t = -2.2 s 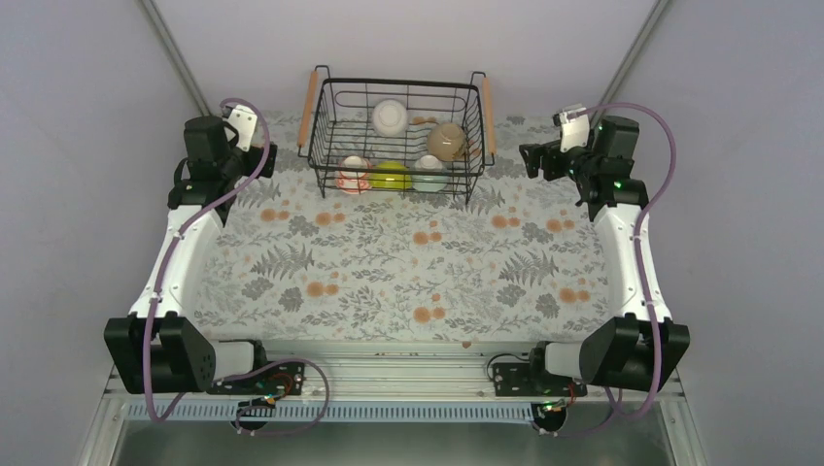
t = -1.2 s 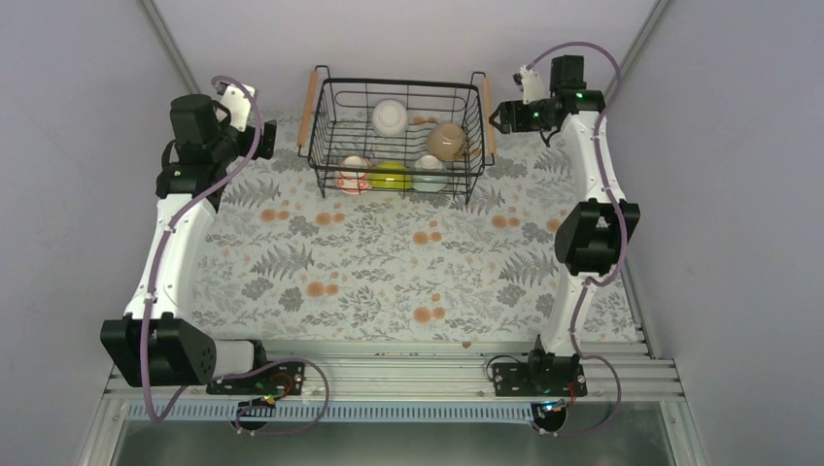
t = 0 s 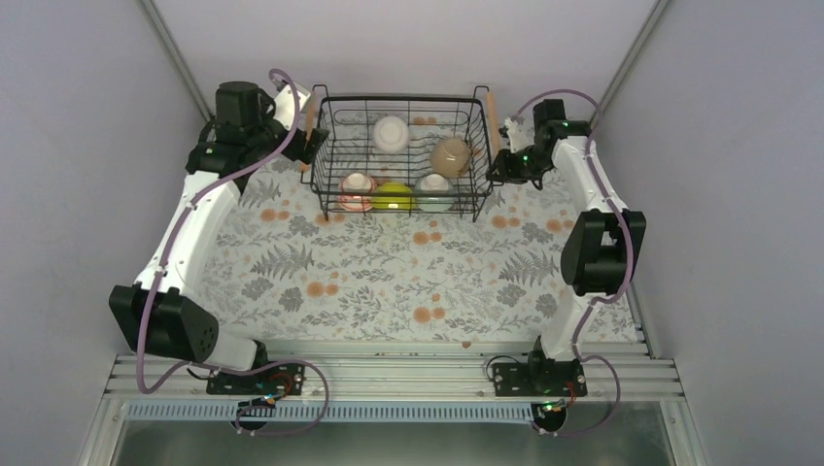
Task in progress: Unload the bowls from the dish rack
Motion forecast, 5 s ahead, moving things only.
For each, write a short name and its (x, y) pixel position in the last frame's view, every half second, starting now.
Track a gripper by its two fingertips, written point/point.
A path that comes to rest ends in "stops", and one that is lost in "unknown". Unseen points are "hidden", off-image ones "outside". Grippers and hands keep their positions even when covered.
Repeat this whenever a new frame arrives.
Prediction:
black wire dish rack: (400, 154) (398, 172) stops
pale green bowl: (434, 193) (433, 215) (433, 215) (433, 215) (433, 215) (433, 215) (433, 215) (432, 210) (429, 194) (426, 163) (424, 143)
red and white patterned bowl: (358, 193) (353, 210) stops
yellow-green bowl: (393, 197) (390, 215) stops
brown bowl: (451, 157) (451, 178) stops
robot's left gripper: (290, 108)/(328, 133) (323, 116)/(355, 145) (352, 129)/(378, 162) (333, 124)/(363, 155) (325, 125)/(356, 156) (325, 127)/(356, 158) (325, 127)/(356, 158) (326, 128)/(357, 159) (333, 120)/(365, 150) (359, 116)/(386, 139) (389, 142)/(403, 156)
robot's right gripper: (487, 177)/(493, 178) (492, 187)/(508, 184) (486, 152)/(507, 144) (428, 181)/(443, 169) (432, 196)/(447, 182) (426, 207)/(441, 192) (425, 214)/(440, 198) (429, 211)/(438, 201) (425, 190)/(435, 179) (427, 158)/(439, 147) (428, 145)/(440, 135)

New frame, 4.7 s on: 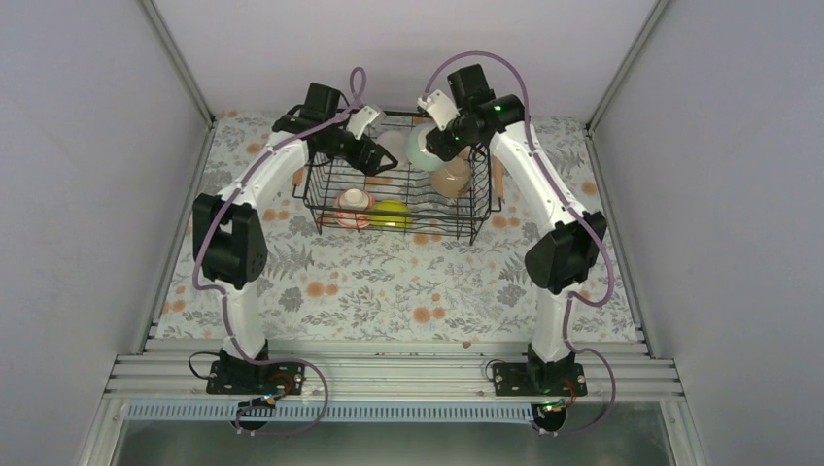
pale green bowl: (426, 148) (422, 138) (418, 134) (413, 133) (408, 130) (407, 129) (398, 126) hidden hidden hidden (221, 206)
robot's left gripper: (375, 146)/(396, 163) (395, 146)/(405, 157) (407, 140)/(415, 151) (410, 141)/(415, 147) (408, 142)/(410, 145) (408, 143)/(410, 145) (401, 130)/(402, 131) (342, 98)/(343, 99) (214, 152)/(216, 153) (217, 191)/(219, 192) (240, 215)/(242, 216)
robot's right gripper: (429, 148)/(442, 137) (427, 139)/(440, 129) (422, 136)/(435, 126) (419, 134)/(431, 124) (415, 137)/(428, 128) (416, 140)/(428, 130) (431, 137)/(457, 117) (446, 142)/(475, 120) (429, 147)/(452, 127) (415, 156)/(436, 136) (410, 160)/(430, 139)

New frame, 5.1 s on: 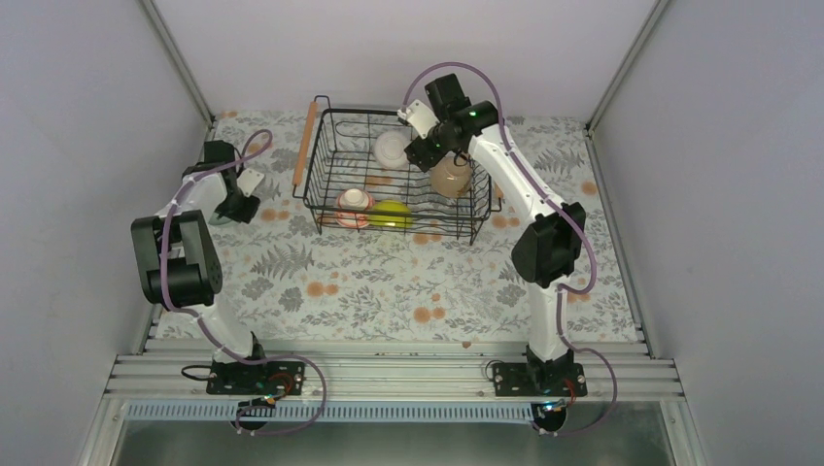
red and white patterned bowl: (353, 210) (353, 210) (353, 210) (353, 210) (353, 210) (354, 209) (357, 204) (362, 194) (370, 175) (381, 144) (386, 126)
robot's left gripper: (242, 213)/(244, 214) (243, 213)/(246, 215) (235, 190)/(256, 199) (239, 143)/(270, 155) (254, 157)/(283, 167) (255, 156)/(284, 167) (256, 159)/(285, 169) (258, 159)/(286, 168) (272, 113)/(302, 127) (328, 124)/(345, 132) (369, 136)/(375, 140)
robot's right gripper: (410, 160)/(430, 139) (408, 161)/(429, 140) (389, 181)/(406, 157) (360, 201)/(373, 175) (348, 207)/(360, 183) (348, 212)/(359, 189) (347, 205)/(355, 190) (348, 202)/(356, 188) (365, 171)/(375, 157) (386, 122)/(400, 107) (385, 123)/(399, 109)

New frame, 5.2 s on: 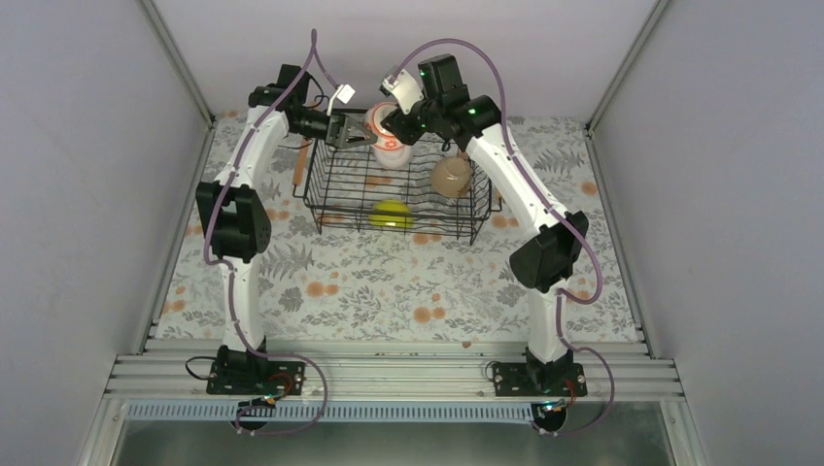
red and white patterned bowl: (385, 126) (379, 127) (372, 125) (368, 122) (354, 119) (303, 113) (234, 142) (207, 189) (214, 203) (219, 205) (222, 204)
robot's left gripper: (372, 136)/(376, 139) (373, 135)/(376, 137) (367, 125)/(369, 128) (368, 125)/(368, 127) (362, 127)/(362, 128) (321, 112)/(323, 113) (243, 159)/(246, 160) (226, 194)/(228, 195) (232, 209)/(234, 210) (234, 209)/(236, 209) (244, 209)/(246, 210)
robot's right gripper: (383, 124)/(397, 110) (381, 126)/(395, 113) (379, 131)/(392, 118) (377, 135)/(390, 122) (381, 141)/(398, 124) (403, 138)/(424, 117) (407, 157)/(427, 137) stops

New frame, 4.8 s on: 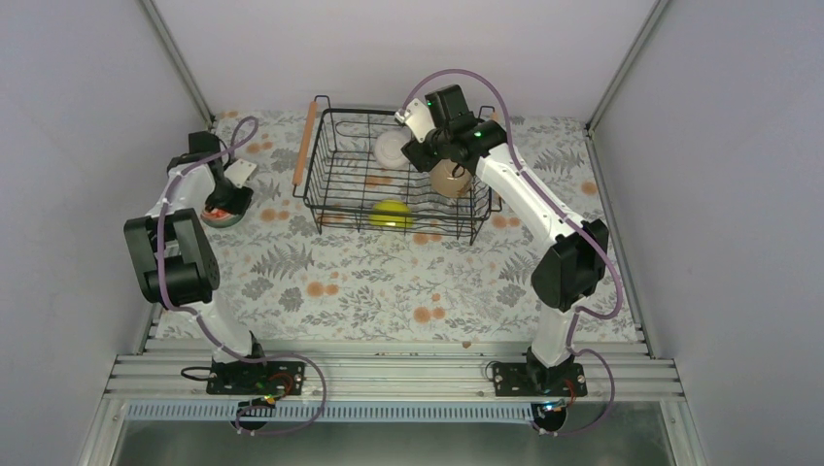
robot's left gripper: (241, 206)/(243, 207) (242, 208)/(244, 209) (241, 206)/(248, 209) (232, 196)/(252, 203) (246, 191)/(247, 191) (248, 197)/(249, 197) (250, 196)/(250, 196) (257, 139)/(281, 148) (285, 149)/(312, 159) (298, 149)/(326, 160) (297, 155)/(324, 167)
robot's right gripper: (405, 153)/(424, 134) (405, 156)/(424, 137) (405, 157)/(424, 138) (405, 157)/(424, 138) (406, 157)/(424, 139) (406, 157)/(424, 139) (406, 157)/(424, 139) (401, 178)/(416, 158) (409, 206)/(426, 170) (400, 201)/(418, 162) (393, 172)/(408, 144)

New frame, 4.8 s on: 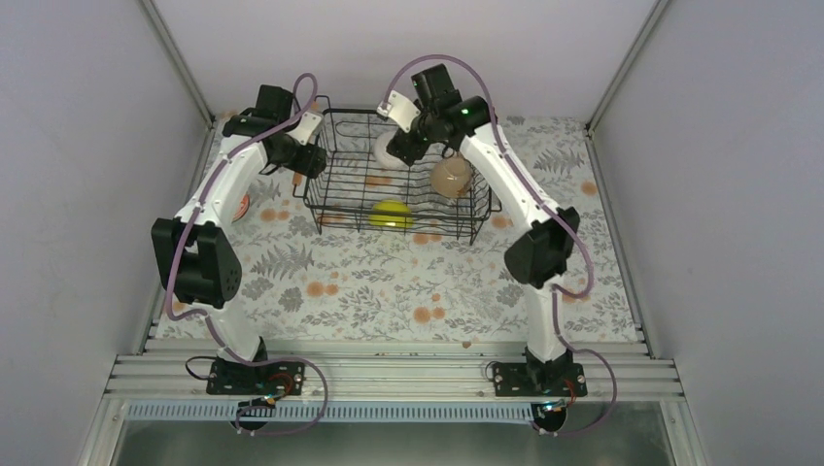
yellow-green bowl: (390, 215) (390, 215) (389, 215) (383, 216) (375, 216) (374, 216) (373, 215) (370, 214) (376, 215) (382, 217) (386, 218)
robot's right gripper: (389, 153)/(406, 124) (398, 198)/(410, 171) (399, 209)/(409, 180) (398, 220)/(404, 191) (391, 220)/(396, 192) (383, 209)/(387, 180) (379, 217)/(382, 191) (375, 216)/(379, 190) (373, 194)/(381, 167) (398, 189)/(410, 164) (395, 183)/(405, 157)

